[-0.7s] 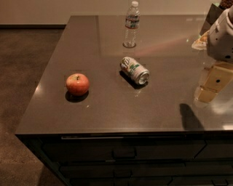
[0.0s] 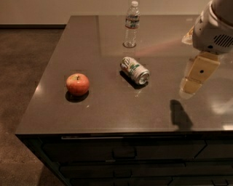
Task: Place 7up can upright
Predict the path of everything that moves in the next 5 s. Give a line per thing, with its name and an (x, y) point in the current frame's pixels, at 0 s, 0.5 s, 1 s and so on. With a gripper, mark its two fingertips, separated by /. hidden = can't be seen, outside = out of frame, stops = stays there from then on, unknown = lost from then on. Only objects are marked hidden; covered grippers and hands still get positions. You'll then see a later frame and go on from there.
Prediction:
robot gripper: (185, 96)/(183, 41) (165, 89)/(170, 40) (146, 81)/(157, 39) (129, 79)/(144, 43) (120, 76)/(139, 46) (115, 75)/(137, 50) (113, 78)/(137, 56) (113, 79)/(136, 57) (117, 77)/(134, 60) (120, 74)/(130, 63) (118, 70)/(129, 60)

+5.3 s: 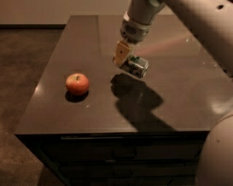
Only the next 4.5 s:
7up can: (131, 64) (129, 54) (127, 46) (129, 44) (130, 45) (130, 47) (129, 52) (130, 56) (129, 59) (128, 60)
robot gripper: (117, 64)/(126, 54) (116, 53)/(123, 43) (115, 44)/(122, 34) (119, 39)/(124, 30) (121, 41)/(126, 30) (122, 44)/(127, 32) (123, 49)/(128, 37) (125, 53)/(130, 43) (125, 57)/(130, 46) (124, 58)/(129, 48)

